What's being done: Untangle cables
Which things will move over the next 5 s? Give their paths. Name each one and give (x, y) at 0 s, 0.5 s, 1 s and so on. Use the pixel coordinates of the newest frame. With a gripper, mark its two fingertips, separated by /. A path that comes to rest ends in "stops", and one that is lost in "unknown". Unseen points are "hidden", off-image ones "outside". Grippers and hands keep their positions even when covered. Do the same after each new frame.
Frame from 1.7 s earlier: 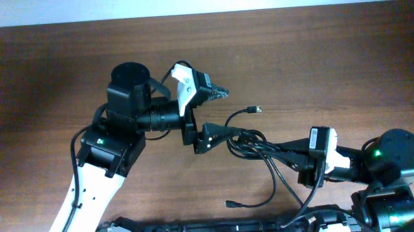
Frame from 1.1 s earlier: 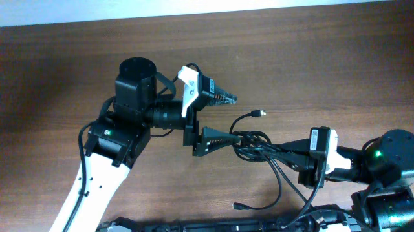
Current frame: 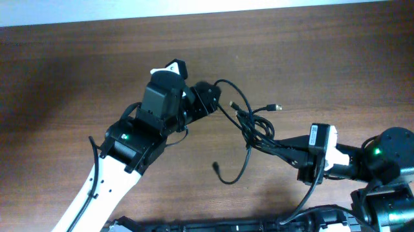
tangled black cable bundle: (252, 131) (254, 138) (252, 141) (250, 137) (251, 139) (254, 145) (257, 151) (259, 154) stops
robot's left gripper: (201, 99)/(219, 89) (218, 86)/(246, 106) (195, 84)/(227, 104) (197, 111)/(226, 98) (194, 106)/(222, 96) (203, 96)/(229, 126) (236, 105)/(250, 140) (231, 101)/(245, 135) (235, 113)/(240, 154) (249, 125)/(250, 148) (254, 124)/(250, 159)

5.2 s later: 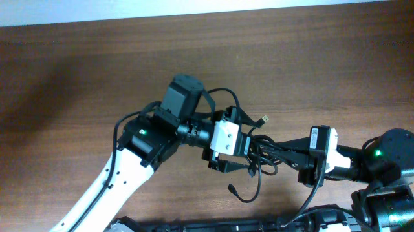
tangled black cable bundle: (261, 154) (261, 157) (260, 155) (257, 140) (253, 122) (256, 121) (254, 135) (251, 151) (252, 155) (252, 158) (250, 163)
robot's left gripper: (260, 128)/(252, 166) (254, 151)/(251, 162) (249, 154)/(249, 155) (244, 126)/(244, 126) (251, 99)/(251, 99) (246, 90)/(246, 90) (232, 77)/(247, 89) (177, 85)/(213, 94) (212, 96)/(233, 134) (249, 106)/(252, 147) (264, 145)/(264, 145)

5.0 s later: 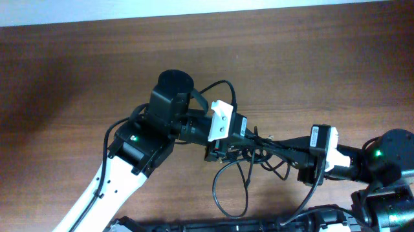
tangled black cable bundle: (250, 163) (242, 135) (222, 115) (239, 116) (249, 120) (256, 118) (264, 116) (267, 108) (248, 149) stops
robot's left gripper: (264, 145)/(264, 145) (255, 110)/(255, 110) (225, 88)/(225, 88) (240, 96)/(240, 96) (246, 112)/(246, 112) (265, 132)/(265, 132) (219, 53)/(230, 99) (176, 41)/(210, 52) (233, 85)/(241, 120) (225, 92)/(240, 124) (224, 90)/(242, 121)
robot's right gripper: (263, 145)/(263, 144) (261, 149)/(269, 122) (271, 116)/(299, 96) (281, 104)/(306, 99) (275, 111)/(280, 113) (277, 112)/(277, 113) (289, 98)/(289, 98) (296, 91)/(296, 91) (264, 123)/(268, 118) (265, 129)/(278, 127) (259, 150)/(273, 151)

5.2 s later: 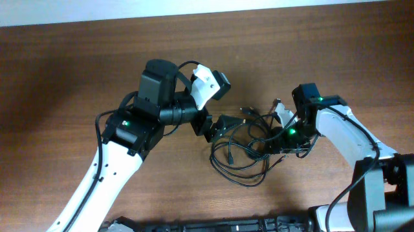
tangled black cable bundle: (246, 148) (240, 149) (230, 150) (222, 153) (219, 155) (213, 155) (224, 132) (235, 109) (238, 105) stops
robot's left gripper: (224, 90)/(242, 121) (217, 85)/(238, 114) (214, 84)/(236, 113) (214, 83)/(236, 112) (214, 86)/(236, 114) (211, 88)/(234, 114) (190, 79)/(222, 95) (234, 101)/(244, 132) (252, 106)/(255, 147) (250, 90)/(255, 119) (257, 105)/(257, 107)
robot's right gripper: (265, 151)/(280, 151) (264, 147)/(273, 147) (250, 144)/(254, 144) (238, 143)/(248, 140) (233, 150)/(243, 148) (226, 142)/(234, 140) (226, 139)/(226, 139) (244, 102)/(244, 102) (261, 94)/(261, 94) stops

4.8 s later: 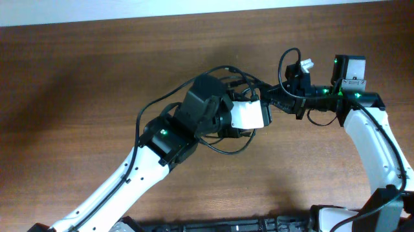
tangled black cable bundle: (239, 106) (243, 106) (242, 110) (216, 116) (221, 117) (236, 129) (239, 139) (243, 136) (248, 134) (252, 131) (255, 127)
robot's left gripper: (255, 103)/(256, 107) (264, 101)/(264, 102) (259, 91)/(259, 92) (227, 80)/(227, 80) (226, 74)/(226, 74) (251, 108)/(251, 108) (256, 118)/(256, 118) (262, 124)/(262, 124) (264, 120)/(264, 120) (263, 93)/(263, 93) (250, 64)/(250, 64)
robot's right gripper: (262, 94)/(261, 95) (264, 90)/(264, 92) (264, 81)/(263, 90) (265, 76)/(270, 83) (280, 80)/(300, 81) (284, 116)/(315, 84) (275, 135)/(289, 103) (274, 136)/(286, 105) (274, 140)/(281, 118) (274, 140)/(281, 118) (272, 149)/(278, 124)

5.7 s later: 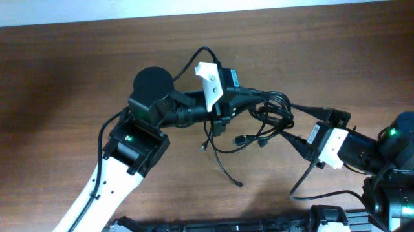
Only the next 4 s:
tangled black cable bundle: (259, 121) (259, 110) (258, 105) (257, 114) (256, 122) (255, 130) (257, 133) (264, 114) (295, 92)
robot's left gripper: (264, 97)/(264, 97) (261, 77)/(261, 77) (258, 77)/(258, 77) (257, 94)/(257, 94) (265, 123)/(265, 123) (266, 122)/(266, 122) (268, 114)/(268, 121) (270, 98)/(264, 148) (240, 69)/(273, 92)
robot's right gripper: (278, 128)/(287, 107) (272, 147)/(278, 126) (270, 151)/(286, 106) (272, 136)/(295, 100) (271, 136)/(288, 102) (273, 125)/(277, 113) (274, 122)/(274, 122) (284, 95)/(284, 95) (313, 70)/(313, 71)

